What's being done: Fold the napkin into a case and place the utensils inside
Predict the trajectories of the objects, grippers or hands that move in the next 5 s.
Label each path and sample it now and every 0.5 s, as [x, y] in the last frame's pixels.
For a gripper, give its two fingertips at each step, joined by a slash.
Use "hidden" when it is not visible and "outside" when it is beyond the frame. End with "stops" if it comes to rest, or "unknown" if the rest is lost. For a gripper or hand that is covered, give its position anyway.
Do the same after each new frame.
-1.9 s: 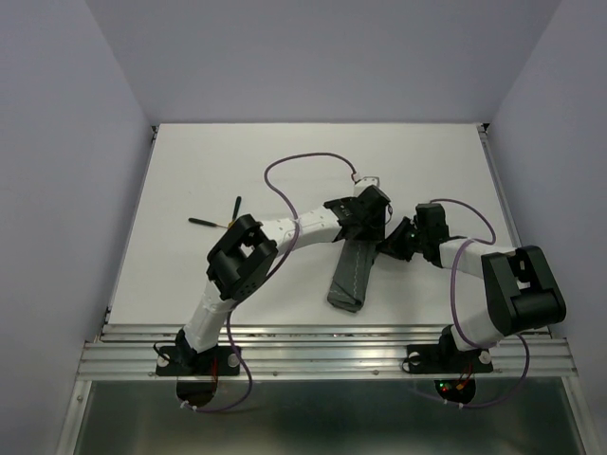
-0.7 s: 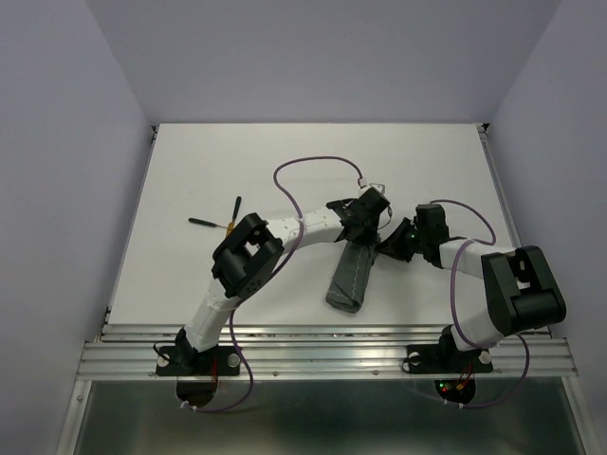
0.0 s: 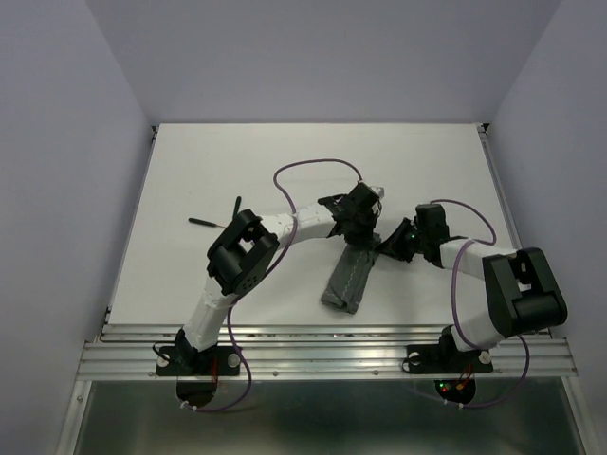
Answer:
robot's left gripper: [371, 248]/[371, 248] [368, 247]/[368, 247] [383, 262]/[383, 262] [378, 260]/[378, 260] [381, 257]/[381, 257] [381, 257]/[381, 257] [381, 257]/[381, 257] [382, 257]/[382, 257] [381, 257]/[381, 257] [379, 260]/[379, 260] [379, 263]/[379, 263]
robot's right gripper: [376, 249]/[376, 249] [387, 243]/[393, 246] [400, 251]/[407, 254] [391, 264]/[398, 267] [382, 269]/[388, 271] [381, 271]/[385, 272] [387, 268]/[387, 268] [381, 268]/[386, 269] [384, 271]/[384, 271] [386, 265]/[386, 265] [387, 270]/[387, 270]

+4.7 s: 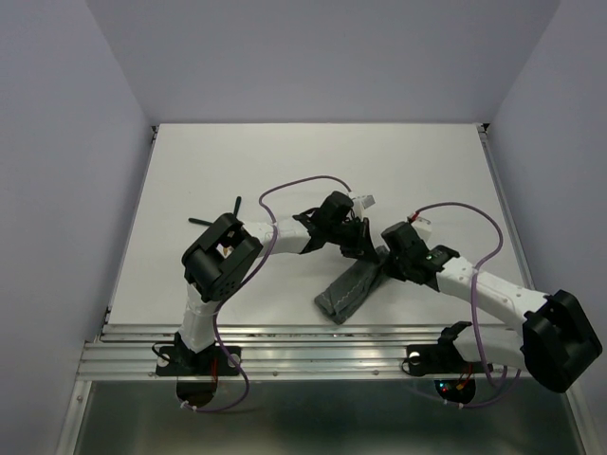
robot's left gripper: [379, 261]/[379, 261] [380, 267]/[380, 267] [377, 274]/[377, 274] [381, 275]/[381, 275] [376, 266]/[383, 268] [370, 265]/[384, 269] [377, 258]/[377, 258] [378, 267]/[378, 267] [382, 268]/[382, 268] [381, 259]/[381, 259] [385, 258]/[385, 258]

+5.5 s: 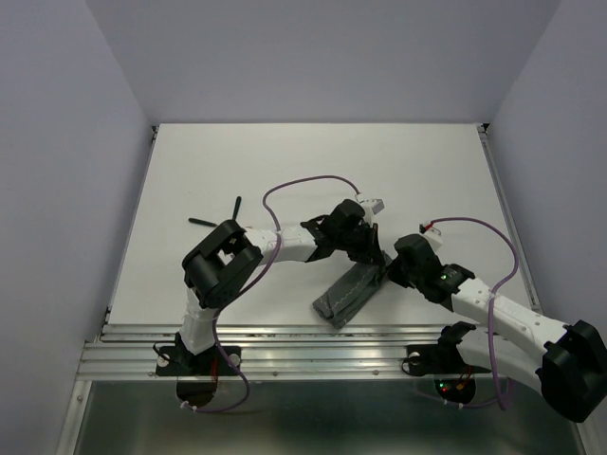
robot's left gripper: [385, 263]/[385, 263] [384, 272]/[384, 272] [384, 273]/[384, 273] [381, 271]/[381, 271] [379, 251]/[379, 251] [382, 262]/[382, 262] [386, 266]/[386, 266] [384, 259]/[384, 259] [387, 263]/[387, 263] [387, 270]/[387, 270] [389, 274]/[389, 274]

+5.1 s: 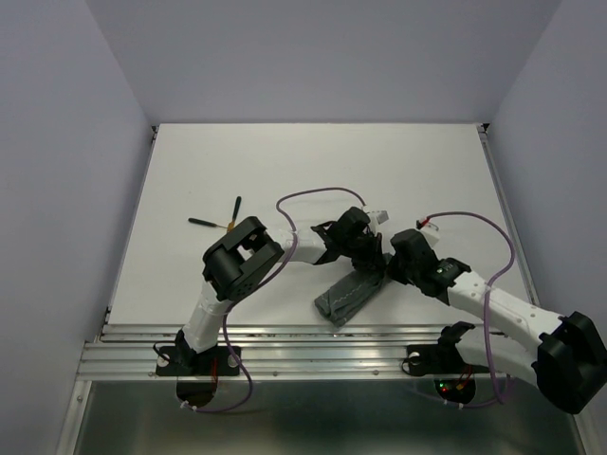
dark gray folded napkin: [354, 289] [352, 289] [350, 289] [349, 288] [351, 287] [352, 286] [352, 286] [354, 285] [357, 285] [357, 283] [360, 278]
robot's left gripper: [388, 274]/[388, 274] [383, 276]/[383, 276] [377, 270]/[377, 270] [376, 277]/[376, 277] [377, 277]/[377, 277] [361, 280]/[361, 280] [337, 297]/[337, 297] [342, 313]/[342, 313] [346, 308]/[346, 308] [345, 309]/[345, 309] [359, 305]/[359, 305]
robot's right gripper: [386, 266]/[386, 266] [383, 265]/[383, 265] [381, 263]/[381, 263] [379, 263]/[379, 263] [376, 263]/[376, 263] [375, 261]/[375, 261] [376, 260]/[376, 260] [375, 260]/[375, 260] [375, 258]/[375, 258] [374, 254]/[374, 254] [369, 246]/[369, 246]

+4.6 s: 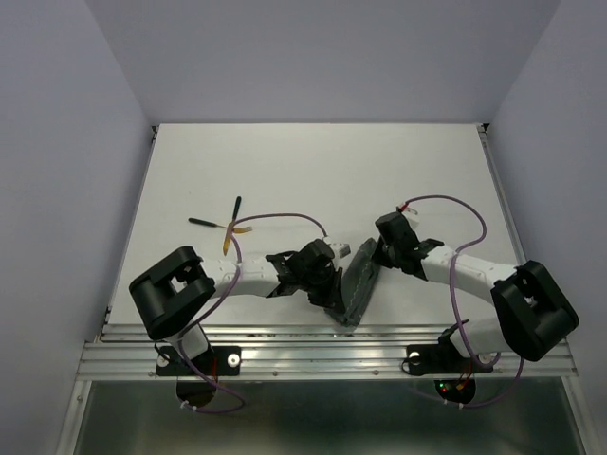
dark gray folded napkin: [357, 282] [360, 277] [361, 276] [363, 274] [363, 274] [361, 272] [356, 265] [352, 260] stops
robot's left gripper: [344, 310]/[344, 310] [361, 302]/[361, 302] [357, 282]/[357, 282] [353, 282]/[353, 282] [358, 285]/[358, 285] [357, 275]/[357, 275] [338, 242]/[338, 242] [329, 236]/[350, 240] [355, 261]/[378, 268] [355, 267]/[371, 273] [362, 269]/[362, 269]
robot's right gripper: [373, 254]/[373, 254] [368, 245]/[369, 245] [373, 238]/[380, 241] [369, 263]/[389, 272] [365, 274]/[375, 279] [372, 279]/[372, 279] [363, 265]/[363, 265] [377, 246]/[395, 259] [404, 252]/[422, 270] stops

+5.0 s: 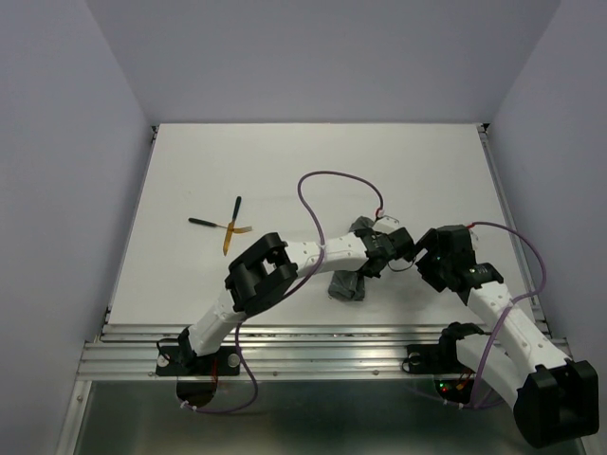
dark gray folded napkin: [353, 259] [368, 259] stops
robot's left gripper: [362, 269]/[362, 269] [368, 257]/[368, 257] [387, 264]/[387, 264] [379, 265]/[379, 265] [362, 265]/[367, 265] [337, 246]/[347, 249] [353, 266]/[353, 266] [350, 276]/[350, 276] [336, 271]/[336, 271] [352, 269]/[352, 269] [347, 286]/[347, 286]
robot's right gripper: [404, 255]/[422, 274] [404, 256]/[422, 273] [404, 240]/[423, 257] [403, 238]/[422, 255] [394, 245]/[410, 257] [389, 243]/[389, 243] [381, 240]/[381, 240] [380, 242]/[380, 242] [381, 231]/[381, 231] [379, 225]/[379, 225] [377, 221]/[377, 221]

